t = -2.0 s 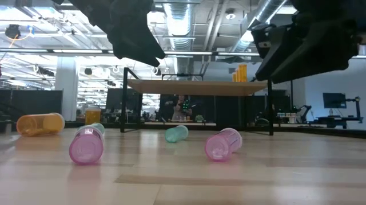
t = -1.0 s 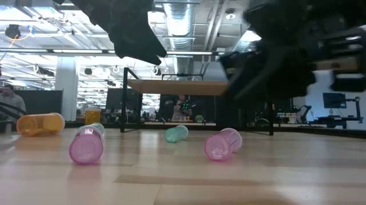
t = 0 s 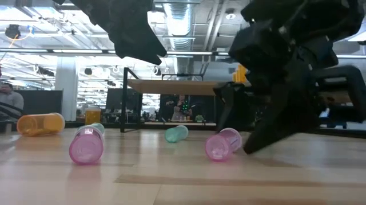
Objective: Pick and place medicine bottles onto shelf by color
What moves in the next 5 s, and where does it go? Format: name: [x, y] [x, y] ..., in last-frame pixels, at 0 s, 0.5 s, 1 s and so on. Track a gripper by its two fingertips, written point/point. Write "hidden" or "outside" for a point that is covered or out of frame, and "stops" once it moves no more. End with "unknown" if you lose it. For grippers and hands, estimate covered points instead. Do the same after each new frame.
robot's left gripper: [160, 63]/[164, 56] [160, 63]/[164, 56] [160, 63]/[164, 56] [160, 63]/[164, 56] [163, 60]/[166, 52] [150, 35]/[142, 12] [71, 30]/outside outside outside outside outside
robot's right gripper: [244, 153]/[216, 144] [239, 153]/[222, 147] [236, 152]/[224, 147] [228, 145]/[218, 141] [227, 95]/[221, 96] [244, 71]/[239, 74] stops

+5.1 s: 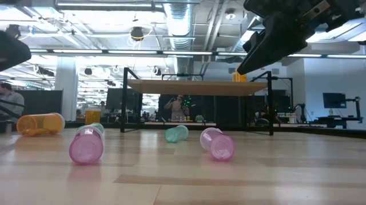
pink medicine bottle: hidden hidden hidden [161, 13] [172, 8] [187, 2] [193, 0] stops
robot's left gripper: outside outside outside [136, 13]/[128, 2] [173, 3]/outside outside outside outside outside outside outside
robot's right gripper: [243, 70]/[238, 73] [243, 70]/[238, 73] [234, 52]/[229, 57] [215, 18]/[211, 27] [201, 28]/[200, 43] [201, 10]/[197, 30] [199, 2]/[195, 24] [199, 5]/[195, 22] [197, 11]/[196, 18] [197, 11]/[196, 19] outside/[193, 5]

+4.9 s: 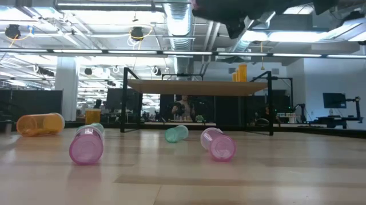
pink medicine bottle: [194, 0] hidden hidden hidden hidden hidden [166, 13] [164, 28] [164, 34] [164, 32] [166, 29]
robot's left gripper: outside outside outside outside outside outside [172, 10]/[173, 6] [165, 38]/[167, 34] [164, 42]/[165, 38] [167, 36]/[168, 32] [167, 35]/[168, 31]
robot's right gripper: [195, 2]/[194, 11] outside outside outside outside outside/[187, 3] [193, 20]/[193, 33] [195, 27]/[197, 39] [197, 19]/[197, 31] outside/[189, 13] outside/[182, 9]

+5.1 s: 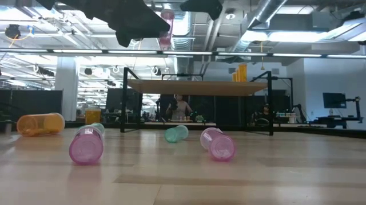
pink medicine bottle: [166, 28] [173, 28] [190, 37] [194, 40] [193, 42] [193, 42] [193, 42] [193, 42] [193, 42] [193, 43] [199, 53]
robot's left gripper: [167, 34]/[169, 30] [171, 34]/[172, 29] [195, 44]/[196, 40] [193, 49]/[194, 46] [192, 50]/[193, 47] [193, 49]/[194, 45] [192, 49]/[194, 46] [192, 50]/[194, 45] [176, 61]/[180, 57] [167, 54]/[171, 50] [168, 54]/[172, 50]
robot's right gripper: outside/[182, 10] [185, 1]/[183, 17] [197, 12]/[194, 28] [198, 19]/[194, 32] [193, 24]/[191, 36] [194, 28]/[191, 39] [192, 32]/[191, 39] [193, 33]/[191, 39] [191, 35]/[191, 41] [192, 36]/[194, 40] [206, 50]/[210, 53]

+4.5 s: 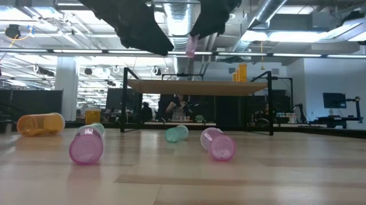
pink medicine bottle: [193, 43] [199, 53] [205, 63] [207, 70] [207, 76] stops
robot's left gripper: [167, 54]/[171, 50] [168, 54]/[172, 50] [174, 56]/[176, 49] [174, 44]/[175, 35] [155, 29]/[155, 17] [152, 29]/[151, 15] [152, 29]/[151, 15] [152, 29]/[151, 15] [152, 29]/[151, 15] [152, 29]/[151, 15] [150, 35]/[149, 20]
robot's right gripper: [192, 36]/[194, 40] [206, 50]/[210, 53] [203, 57]/[207, 60] [202, 69]/[206, 72] [206, 70]/[209, 73] [205, 72]/[209, 74] [204, 72]/[208, 74] [205, 77]/[210, 80] [206, 77]/[213, 81] [213, 59]/[219, 64] [227, 21]/[230, 31]

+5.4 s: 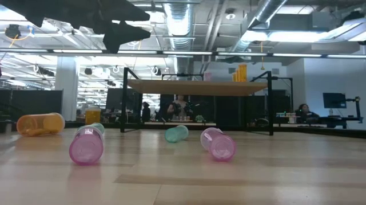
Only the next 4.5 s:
pink medicine bottle: [87, 145] [87, 145] [87, 145] [87, 145] [87, 145] [87, 145] [82, 141] [82, 141] [82, 141] [72, 141]
robot's left gripper: [150, 34]/[149, 19] [149, 35]/[148, 20] [149, 36]/[149, 22] [147, 3]/outside [127, 54]/[111, 36] [103, 140]/[43, 143] [51, 160]/outside [80, 103]/[71, 99] [104, 104]/[104, 98] [93, 132]/[77, 136]
robot's right gripper: outside [230, 30]/[218, 43] [243, 41]/[231, 62] [247, 38]/[233, 63] [245, 29]/[232, 54] [246, 34]/[234, 58] [245, 34]/[233, 58] [244, 34]/[233, 57] [244, 33]/[232, 57] [242, 28]/[231, 53]

